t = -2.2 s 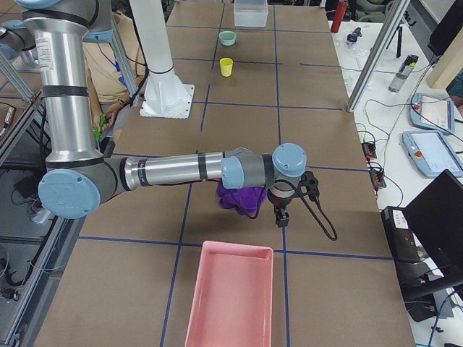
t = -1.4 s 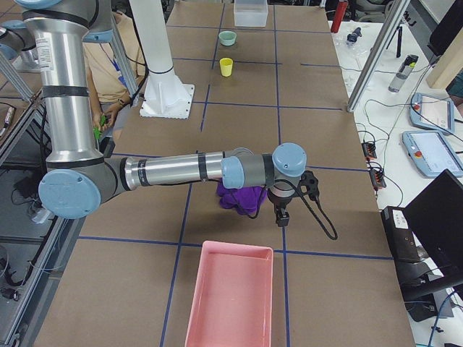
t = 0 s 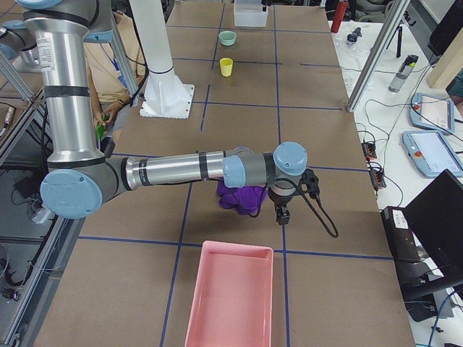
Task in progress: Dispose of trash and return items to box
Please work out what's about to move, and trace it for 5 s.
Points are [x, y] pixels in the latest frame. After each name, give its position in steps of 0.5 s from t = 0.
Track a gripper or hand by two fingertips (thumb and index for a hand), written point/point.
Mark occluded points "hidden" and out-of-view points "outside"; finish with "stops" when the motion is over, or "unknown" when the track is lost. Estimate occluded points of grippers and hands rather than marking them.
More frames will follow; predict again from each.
yellow cup: [226, 67] [226, 67] [226, 67] [226, 67] [226, 67] [226, 67] [226, 67] [231, 58] [245, 31] [254, 11] [255, 5]
robot's left gripper: [268, 9]/[264, 14] [248, 26]/[244, 31] [229, 43]/[226, 48] [227, 52]/[225, 58] [230, 58]/[228, 64] [227, 62]/[226, 68] [226, 66]/[225, 71] [227, 66]/[227, 66] [246, 35]/[246, 35] [259, 3]/[259, 3] outside
robot's right gripper: [273, 196]/[279, 220] [273, 192]/[279, 215] [273, 190]/[279, 214] [273, 189]/[279, 212] [273, 188]/[279, 212] [272, 189]/[279, 212] [272, 189]/[279, 212] [272, 189]/[279, 212] [269, 187]/[276, 210] stops

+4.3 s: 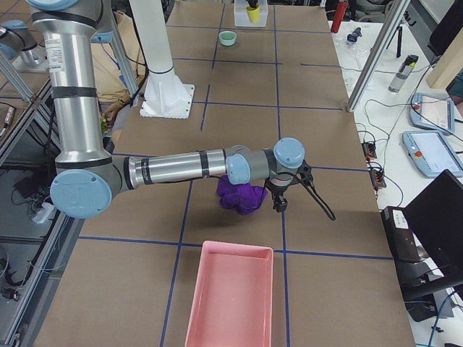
yellow cup: [253, 14] [254, 7] [255, 2] [253, 7] [252, 12] [250, 15] stops
robot's left gripper: [256, 13]/[256, 13] outside [256, 1]/[256, 2] [252, 14]/[252, 14] [251, 17]/[251, 17] [252, 16]/[251, 17] [258, 3]/[253, 8] outside outside outside outside
robot's right gripper: [267, 186]/[276, 207] [267, 185]/[275, 207] [266, 186]/[274, 207] [265, 186]/[273, 208] [264, 185]/[273, 207] [265, 180]/[273, 201] [257, 164]/[260, 185] [243, 170]/[245, 189] [239, 186]/[243, 203] [240, 194]/[242, 200] [245, 179]/[245, 180]

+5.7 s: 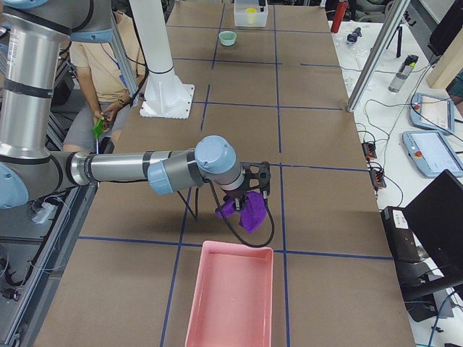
purple cloth: [244, 210] [238, 244] [232, 279] [227, 306] stops
robot's left gripper: [263, 9]/[262, 14] [263, 10]/[261, 15] [263, 11]/[261, 16] [262, 16]/[259, 22] [251, 26]/[248, 32] [236, 32]/[233, 38] [232, 30]/[230, 36] [230, 33]/[227, 39] [227, 36]/[225, 41] [225, 40]/[225, 41] [227, 34]/[227, 34]
robot's right gripper: [247, 195]/[247, 196] [241, 256]/[241, 258] [229, 288]/[229, 290] [229, 280]/[231, 302] [248, 253]/[251, 282] [258, 225]/[259, 251] [259, 220]/[260, 246] [259, 219]/[260, 245] stops

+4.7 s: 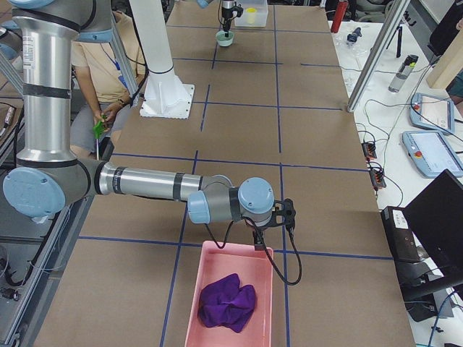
mint green bowl: [224, 38] [231, 26] [239, 13] [242, 6] hidden hidden [249, 1] [248, 1] stops
green-handled reacher tool: [98, 137] [102, 136] [106, 135] [108, 134] [108, 134] [107, 134] [106, 134] [106, 134] [106, 134] stops
hand on the right: [103, 116]/[103, 126] [104, 115]/[107, 124] [106, 113]/[110, 122] [107, 113]/[112, 121] [107, 113]/[112, 121] [106, 114]/[111, 122] [105, 114]/[110, 122] stops
robot's left gripper: [226, 39]/[226, 39] [230, 27]/[230, 27] [237, 16]/[237, 16] outside outside outside outside outside outside outside outside/[250, 0]

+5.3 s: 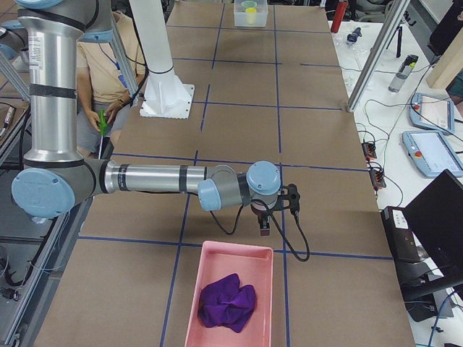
green-handled reacher tool: [102, 132] [97, 132] [95, 133] [93, 135] [92, 136] [95, 140] [98, 143] [98, 146] [97, 147] stops
hand on the left: [100, 121]/[98, 131] [99, 118]/[95, 131] [97, 120]/[94, 131] [96, 122]/[92, 132] [95, 125]/[91, 132] [98, 127]/[94, 134] [100, 129]/[97, 135] [101, 130]/[97, 137] stops
hand on the right: [105, 116]/[106, 124] [106, 116]/[106, 124] [105, 116]/[105, 124] [105, 116]/[104, 124] [105, 117]/[103, 124] [104, 120]/[103, 127] [102, 122]/[103, 130] [101, 127]/[103, 135] [99, 133]/[101, 143] [97, 133]/[100, 143] [95, 133]/[98, 143]
robot's left gripper: outside outside outside outside/[259, 2] outside/[258, 3] outside/[258, 3] [259, 3]/[256, 7] stops
robot's right gripper: [262, 204]/[264, 229] [265, 194]/[267, 218] [266, 193]/[268, 217] [265, 195]/[266, 219] [264, 196]/[265, 220] [262, 194]/[264, 218] [263, 192]/[264, 216] stops

